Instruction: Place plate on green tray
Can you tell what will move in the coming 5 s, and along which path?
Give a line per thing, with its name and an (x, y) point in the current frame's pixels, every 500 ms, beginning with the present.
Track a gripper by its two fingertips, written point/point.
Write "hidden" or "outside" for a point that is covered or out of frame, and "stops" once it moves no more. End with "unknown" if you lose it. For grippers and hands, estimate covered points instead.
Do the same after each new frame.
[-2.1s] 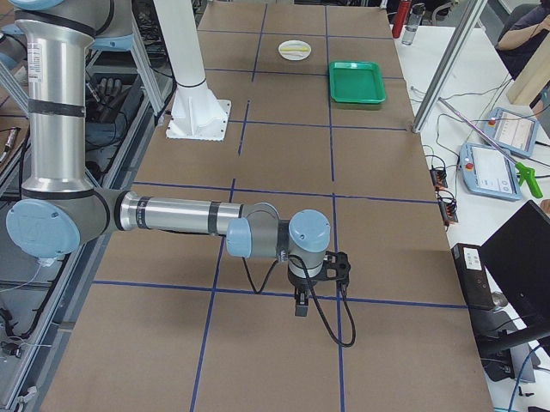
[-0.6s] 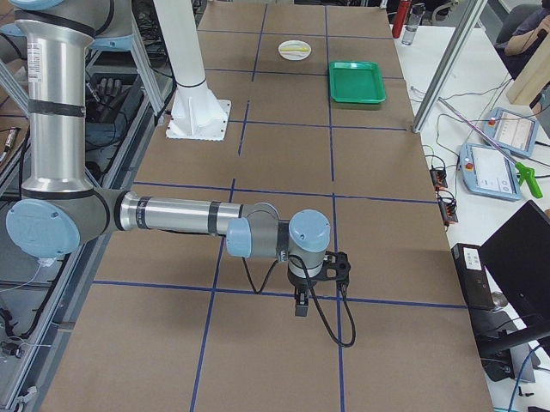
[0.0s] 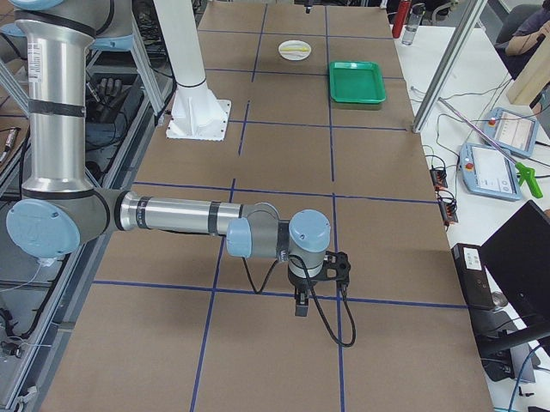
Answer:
white plate with yellow utensils: (295, 50) (295, 50) (295, 50) (295, 50) (295, 50) (295, 50) (295, 50) (302, 48) (315, 46) (331, 47) (348, 51)
robot's left gripper: (301, 26)/(301, 32) (295, 36)/(294, 43) (290, 35)/(288, 42) (292, 38)/(290, 45) (294, 40)/(293, 46) (294, 43)/(293, 46) (293, 45)/(293, 45) (295, 42)/(295, 42) (307, 39)/(308, 39) (323, 39)/(324, 39) (340, 43)/(340, 43)

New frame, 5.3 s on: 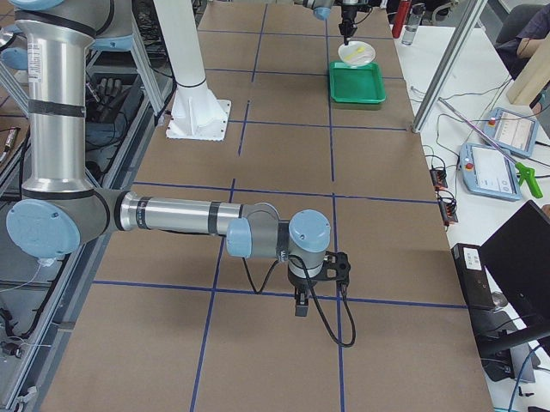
white plate with yellow utensils: (357, 53) (357, 68) (356, 76) (355, 81) stops
robot's left gripper: (343, 49)/(343, 49) (344, 64)/(344, 65) (341, 73)/(342, 73) (341, 73)/(342, 74) (341, 62)/(348, 65) (335, 46)/(340, 52) (326, 27)/(328, 33) (305, 6)/(306, 11) outside outside outside

